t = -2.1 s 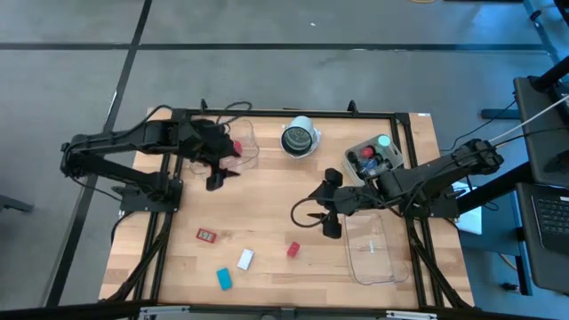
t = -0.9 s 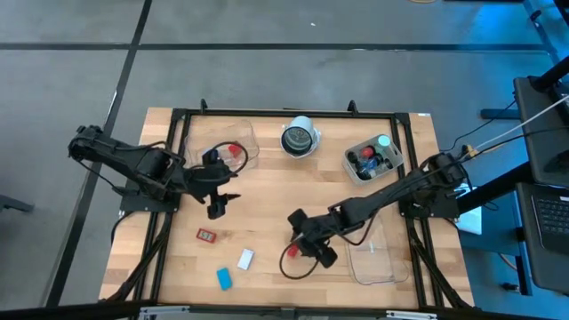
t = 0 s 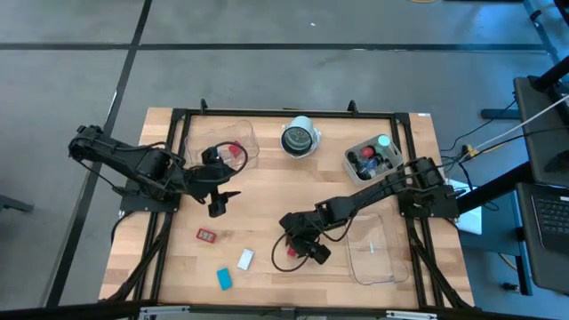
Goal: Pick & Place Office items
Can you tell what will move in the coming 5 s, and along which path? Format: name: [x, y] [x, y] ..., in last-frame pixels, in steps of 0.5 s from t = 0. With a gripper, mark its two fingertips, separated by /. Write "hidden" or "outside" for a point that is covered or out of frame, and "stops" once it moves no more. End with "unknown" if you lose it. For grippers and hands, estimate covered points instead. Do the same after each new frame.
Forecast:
red pencil sharpener: [293, 250] [285, 244] [265, 183] [267, 186] stops
robot's left gripper: [238, 173]/[241, 191] [237, 168]/[242, 187] [236, 161]/[242, 179] [235, 161]/[241, 179] [235, 161]/[241, 179] [239, 177]/[241, 195] [251, 182]/[252, 199] [251, 179]/[251, 196] [251, 178]/[252, 193] [253, 180]/[254, 195] [263, 177]/[264, 193]
robot's right gripper: [298, 258]/[287, 246] [287, 250]/[284, 243] [263, 189]/[265, 183] [267, 187]/[269, 181] [265, 192]/[270, 180] [279, 183]/[287, 167] [302, 186]/[311, 170] stops

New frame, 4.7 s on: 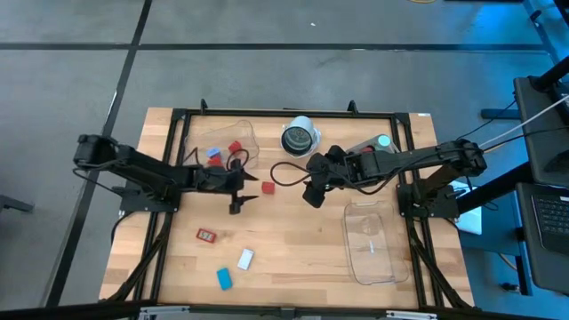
red pencil sharpener: [268, 188] [268, 187] [268, 187] [269, 187] [269, 187] [264, 182] [252, 169] [241, 157] [234, 150] stops
robot's left gripper: [259, 181]/[259, 196] [266, 175]/[267, 191] [271, 175]/[271, 190] [267, 179]/[266, 193] [270, 178]/[271, 193] [272, 188]/[272, 195] [266, 173]/[267, 180] [229, 142]/[233, 147] [231, 145]/[235, 150] [236, 152]/[240, 157] [235, 152]/[238, 157]

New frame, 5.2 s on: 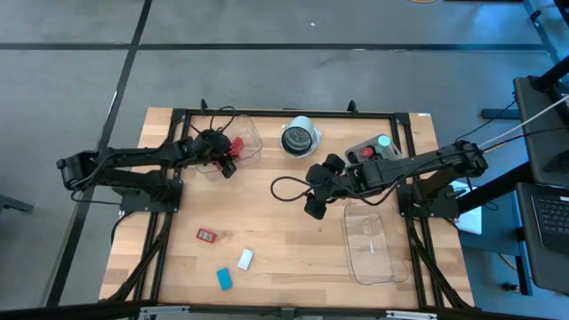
red labelled eraser: [206, 236] [206, 236] [206, 236] [206, 236] [206, 236] [208, 234] [218, 225] [228, 215] [239, 205] [252, 194] [266, 183]
robot's left gripper: [234, 151]/[238, 156] [234, 150]/[238, 156] [237, 150]/[240, 158] [232, 198]/[228, 209] [214, 230]/[208, 245] [206, 232]/[199, 247] [207, 229]/[199, 243] [212, 229]/[209, 238] [242, 196]/[244, 205] [263, 184]/[266, 194] [267, 177]/[269, 186]
robot's right gripper: [303, 194]/[311, 177] [303, 194]/[311, 177] [297, 202]/[302, 184] [291, 221]/[291, 201] [290, 221]/[292, 202] [290, 221]/[293, 202] [289, 221]/[293, 202] [288, 220]/[293, 203] [274, 206]/[284, 198] [270, 187]/[282, 180] [269, 181]/[280, 174]

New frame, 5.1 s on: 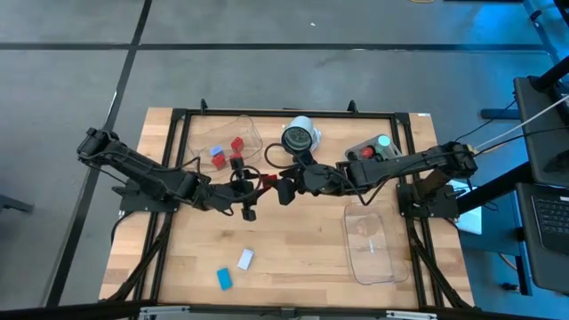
robot's left gripper: [268, 176]/[270, 186] [270, 173]/[272, 183] [270, 178]/[273, 194] [250, 178]/[255, 197] [233, 177]/[239, 195] [230, 180]/[237, 196] [230, 184]/[236, 200] stops
robot's right gripper: [269, 181]/[280, 174] [274, 178]/[276, 176] [273, 180]/[275, 178] [306, 187]/[308, 185] [362, 232]/[365, 230] [363, 238]/[367, 236] [360, 239]/[364, 237] [358, 238]/[363, 235] [355, 236]/[359, 233] [362, 236]/[366, 234] [367, 236]/[378, 230]

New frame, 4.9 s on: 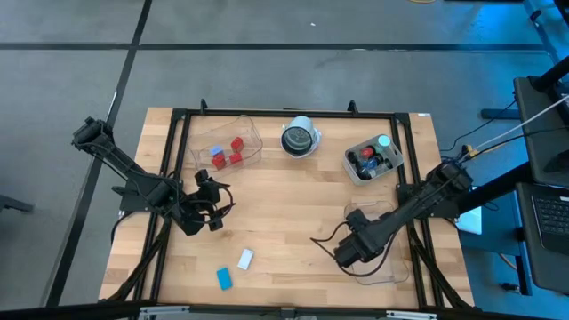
white eraser: [245, 259] [245, 259] [245, 259] [245, 259] [245, 259] [245, 259] hidden hidden [261, 240] [265, 215] [269, 195]
robot's left gripper: [230, 186]/[236, 203] [234, 217]/[233, 234] [243, 252]/[230, 262] [247, 257]/[233, 261] [255, 256]/[240, 261] [253, 257]/[238, 261] [251, 266]/[235, 267] [252, 259]/[237, 262] [258, 245]/[251, 250] [270, 202]/[270, 212] [273, 190]/[275, 201]
robot's right gripper: [364, 237]/[372, 232] [346, 218]/[362, 211] [326, 219]/[340, 209] [323, 220]/[337, 211] [323, 219]/[337, 210] [323, 220]/[336, 210] [322, 220]/[336, 210] [322, 220]/[336, 210] [322, 220]/[335, 209] [303, 216]/[316, 205] [277, 206]/[288, 195]

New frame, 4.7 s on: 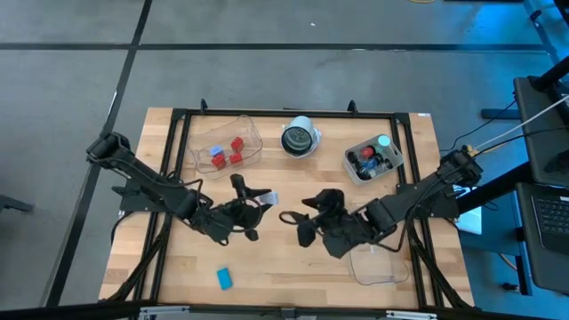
white eraser: [267, 199] [271, 193] [273, 188] [275, 188] [289, 180] hidden hidden hidden hidden hidden hidden
robot's left gripper: [271, 191]/[273, 201] [273, 189]/[276, 199] [276, 181]/[279, 191] [276, 179]/[280, 191] [263, 177]/[270, 193] [248, 182]/[254, 198] [241, 177]/[248, 190] [240, 180]/[245, 193] stops
robot's right gripper: [292, 211]/[304, 201] [274, 200]/[285, 189] [274, 192]/[283, 184] [277, 190]/[280, 187] [283, 185]/[286, 183] [329, 219]/[332, 217] [361, 233]/[365, 232] [375, 238]/[379, 237] [370, 246]/[374, 244] [366, 244]/[371, 242] [363, 241]/[368, 239]

